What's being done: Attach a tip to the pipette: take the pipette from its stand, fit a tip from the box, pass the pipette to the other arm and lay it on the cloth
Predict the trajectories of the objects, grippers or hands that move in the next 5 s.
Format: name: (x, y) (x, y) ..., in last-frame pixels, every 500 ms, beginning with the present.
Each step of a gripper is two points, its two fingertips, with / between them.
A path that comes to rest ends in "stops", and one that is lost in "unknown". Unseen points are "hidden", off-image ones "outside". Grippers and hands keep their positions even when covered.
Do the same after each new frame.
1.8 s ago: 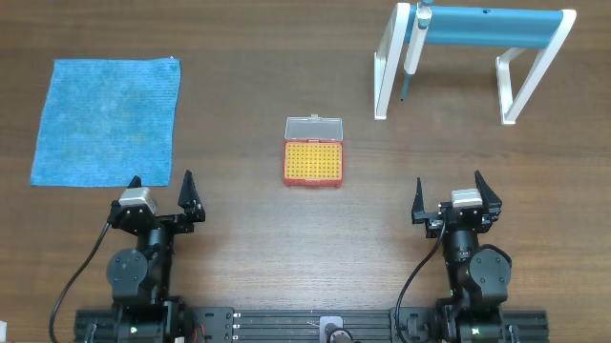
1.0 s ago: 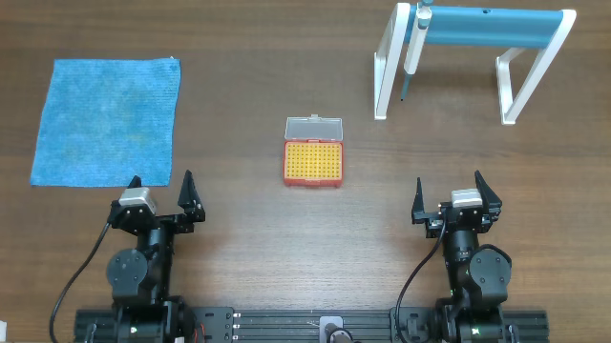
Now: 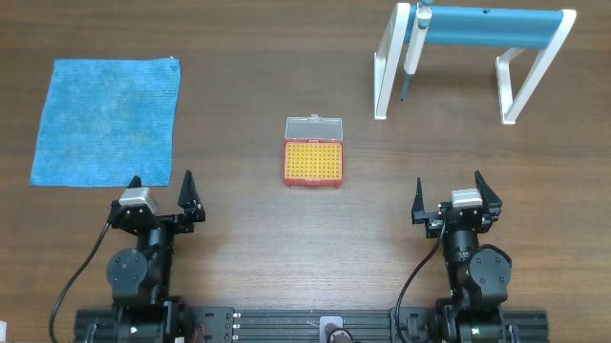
white and blue pipette: (416, 45) (416, 45) (416, 45) (416, 45) (416, 45) (416, 45) (418, 45) (424, 44) (434, 44) (438, 42) (440, 44)
robot's right gripper: (420, 180)/(473, 173) (414, 178)/(465, 170) (409, 104)/(458, 100) (404, 61)/(450, 58) (405, 55)/(450, 53) (408, 55)/(452, 54) (406, 51)/(450, 50) (422, 50)/(432, 50) (424, 50)/(429, 50) (425, 47)/(431, 47) (425, 53)/(431, 53)

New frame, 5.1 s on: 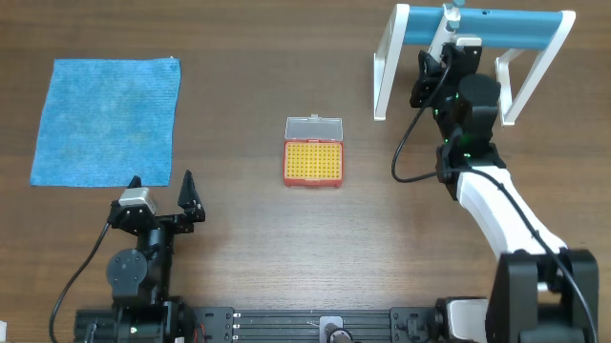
white and blue pipette: (440, 45) (394, 100) (351, 131) (327, 128) (322, 126) (320, 128) stops
robot's right gripper: (426, 51)/(432, 51) (392, 76)/(399, 74) (329, 140)/(334, 137) (312, 128)/(317, 125) (310, 129)/(315, 126) (310, 132)/(314, 128) (307, 133)/(311, 130) stops

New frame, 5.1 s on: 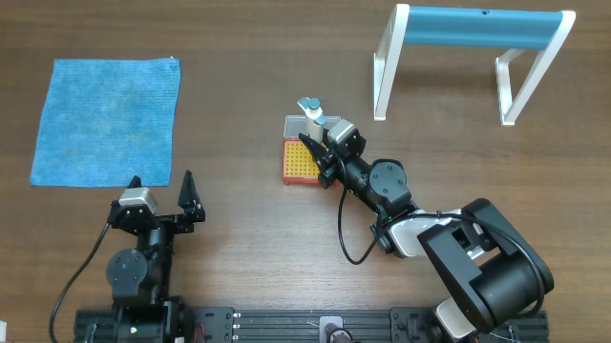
white and blue pipette: (315, 129) (323, 124) (330, 130) (330, 142) (326, 146) (321, 151) (320, 153) (316, 157) (314, 158) (301, 155) (220, 188)
yellow pipette tip: hidden hidden (337, 193) (337, 219) (329, 229) (321, 239) (318, 244) (317, 250) (316, 250) (314, 236) (259, 260)
robot's left gripper: (138, 173)/(185, 168) (138, 173)/(185, 168) (138, 173)/(185, 168) (138, 173)/(185, 168) (194, 176)/(206, 172) (196, 160)/(193, 159) (264, 105)/(265, 106) (332, 120)/(329, 137) (335, 133)/(335, 135) (311, 118)/(313, 116) (221, 172)/(226, 167)
robot's right gripper: (305, 133)/(309, 129) (307, 126)/(311, 122) (319, 140)/(324, 137) (320, 151)/(324, 150) (318, 153)/(322, 152) (306, 168)/(310, 166) (306, 169)/(309, 168) (300, 175)/(304, 174) (299, 179)/(302, 178) (314, 178)/(341, 172) (334, 162)/(366, 157)

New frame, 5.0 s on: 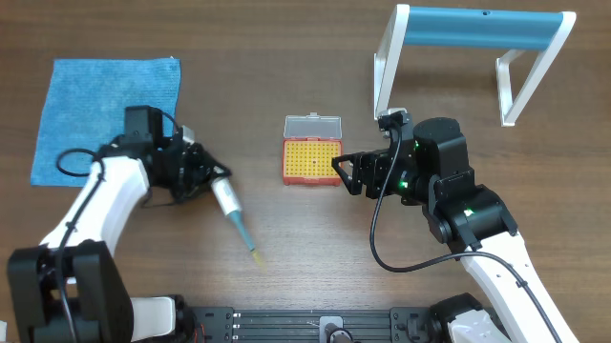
white and blue pipette: (220, 188) (93, 151) (73, 132) (83, 91) (101, 113) (105, 121) (106, 124) stops
yellow pipette tip: (259, 260) (125, 264) hidden hidden hidden hidden hidden hidden hidden (96, 194) (96, 194)
robot's left gripper: (221, 172)/(226, 167) (91, 132)/(101, 129) (73, 118)/(83, 118) (84, 78)/(93, 78) (105, 93)/(112, 92) (110, 101)/(118, 101) (104, 103)/(123, 102) (72, 81)/(108, 77) (69, 9)/(117, 1) (96, 130)/(158, 135) (109, 275)/(159, 274)
robot's right gripper: (334, 162)/(366, 157) (336, 160)/(367, 156) (336, 158)/(367, 158) (335, 153)/(367, 158) (335, 153)/(367, 158) (335, 152)/(366, 159) (335, 152)/(366, 159) (337, 146)/(370, 151) (388, 150)/(437, 139) (440, 222)/(497, 207) (437, 238)/(488, 228)

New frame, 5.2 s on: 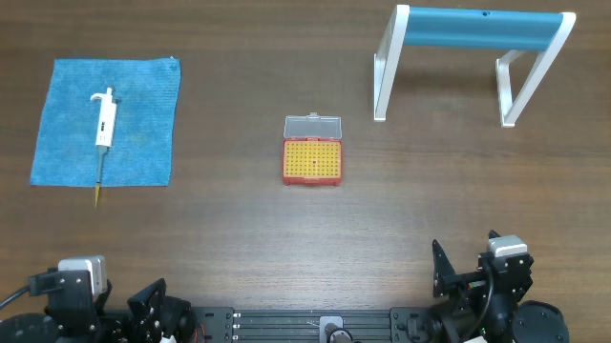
robot's left gripper: (113, 279)/(162, 279) (109, 279)/(165, 278) (86, 206)/(146, 197) (129, 164)/(178, 161) (141, 173)/(187, 168) stops
robot's right gripper: (436, 242)/(487, 233) (436, 241)/(487, 233) (437, 242)/(488, 233) (436, 242)/(488, 233) (436, 242)/(488, 233) (436, 242)/(488, 233) (449, 220)/(502, 219) (442, 169)/(489, 172) (429, 176)/(474, 176) stops

